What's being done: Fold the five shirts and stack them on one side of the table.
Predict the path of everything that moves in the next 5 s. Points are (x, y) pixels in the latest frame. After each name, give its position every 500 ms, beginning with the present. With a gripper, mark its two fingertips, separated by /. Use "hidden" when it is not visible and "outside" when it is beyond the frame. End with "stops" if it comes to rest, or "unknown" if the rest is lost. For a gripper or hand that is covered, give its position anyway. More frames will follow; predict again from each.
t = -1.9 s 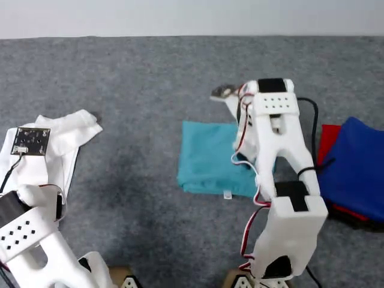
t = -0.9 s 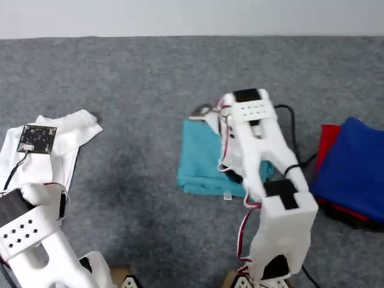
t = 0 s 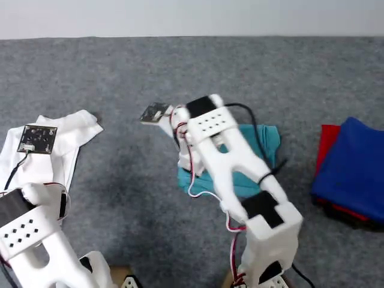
teal shirt: (227, 159) (227, 159) (227, 159) (226, 160) (226, 160) (226, 160) (226, 160) (227, 158) (238, 143) (235, 148) (233, 149)
left gripper: (56, 185)/(44, 187) (49, 188)/(37, 191) (44, 190)/(33, 193) (43, 189)/(32, 193) (43, 189)/(32, 193) (43, 189)/(32, 193) (43, 189)/(32, 193) (47, 191)/(34, 195) stops
right gripper: (199, 175)/(203, 169) (189, 181)/(192, 175) (184, 192)/(187, 186) (186, 174)/(189, 169) (238, 142)/(245, 136) (251, 137)/(264, 129) (251, 140)/(262, 133) (264, 132)/(268, 129) (274, 110)/(278, 107) (266, 120)/(275, 113) (253, 131)/(263, 123)

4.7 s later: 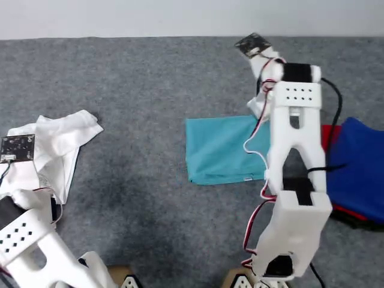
right gripper: (262, 124)/(273, 115) (247, 137)/(257, 129) (232, 149)/(241, 142) (212, 172)/(219, 165) (215, 178)/(221, 172) (269, 178)/(275, 173) (278, 179)/(286, 174) (272, 145)/(283, 139) (256, 149)/(268, 144) (258, 146)/(266, 141) (257, 140)/(262, 135)

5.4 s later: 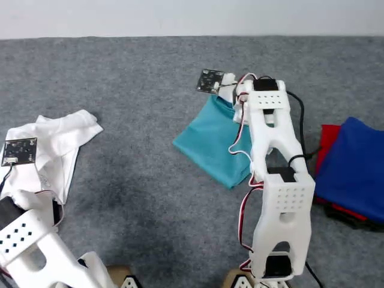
teal shirt: (228, 139) (228, 137) (228, 137) (228, 137) (228, 133) (227, 131) (277, 146) (310, 149) (343, 153) (363, 157) (362, 163)
right gripper: (248, 124)/(250, 119) (253, 112)/(263, 104) (242, 121)/(255, 120) (232, 130)/(247, 136) (230, 130)/(239, 135) (232, 129)/(237, 132) (264, 128)/(270, 130) (308, 135)/(314, 137) (353, 142)/(357, 145) (379, 146)/(383, 150) outside

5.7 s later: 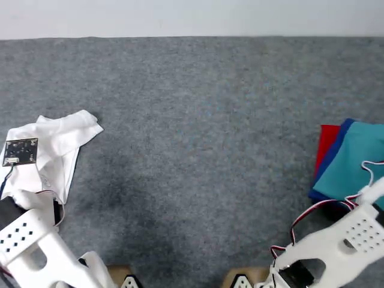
white printed shirt: (41, 162) (41, 162) (41, 162) (41, 162) (41, 161) (43, 153) (45, 146) (103, 142) (148, 161) (160, 169) (161, 170)
left gripper: (50, 194)/(35, 198) (52, 195)/(37, 198) (44, 190)/(31, 192) (46, 196)/(33, 193) (42, 200)/(36, 198) (38, 171)/(32, 170) (34, 143)/(28, 143) (112, 138)/(106, 134) (164, 125)/(138, 125) (109, 119)/(77, 120) (41, 163)/(27, 167)
right gripper: outside outside outside (356, 157)/(366, 162) (348, 173)/(358, 179) (348, 174)/(357, 179) (347, 174)/(357, 179) (345, 174)/(355, 179) (342, 175)/(352, 179) (285, 165)/(298, 164) (209, 201)/(218, 190)

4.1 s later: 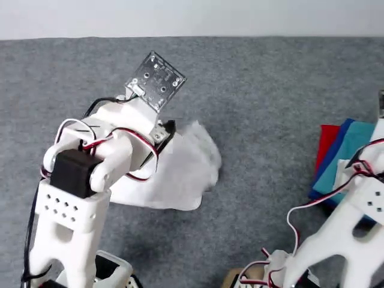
white printed shirt: (156, 165) (161, 170) (161, 170) (160, 170) (159, 170) (161, 160) (164, 152) (169, 155) (181, 152) (189, 151) (193, 150)
left gripper: (173, 122)/(141, 122) (94, 122)/(63, 123) (28, 173)/(18, 178) (2, 194)/(0, 201) (2, 194)/(0, 201) (14, 185)/(6, 190) (31, 174)/(17, 177) (56, 167)/(38, 165) (79, 165)/(56, 160) (112, 171)/(89, 160) (150, 182)/(132, 162)
right gripper: (342, 175)/(352, 179) (271, 167)/(284, 164) (193, 210)/(202, 197) (159, 226)/(164, 212) (153, 223)/(157, 216) (164, 191)/(168, 185) (180, 161)/(184, 156) (200, 161)/(205, 157) (239, 132)/(244, 128) (269, 118)/(274, 114) (292, 116)/(297, 112)

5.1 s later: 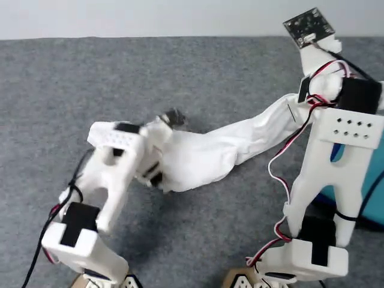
white printed shirt: (194, 150) (197, 150) (212, 142) (214, 140) (214, 138) (223, 132) (218, 138) (198, 153) (196, 157) stops
left gripper: (161, 185)/(143, 163) (149, 176)/(133, 154) (166, 180)/(150, 157) (192, 199)/(183, 176) (187, 180)/(183, 167) (159, 158)/(155, 153) (128, 157)/(123, 152) (127, 171)/(121, 162) (138, 182)/(128, 167) (147, 196)/(137, 177) (156, 211)/(146, 188)
right gripper: (298, 115)/(303, 112) (302, 112)/(307, 108) (312, 89)/(318, 86) (313, 85)/(319, 82) (312, 88)/(318, 85) (319, 80)/(325, 77) (299, 77)/(305, 74) (256, 93)/(261, 89) (246, 101)/(251, 97) (251, 101)/(255, 97) (255, 101)/(260, 97)

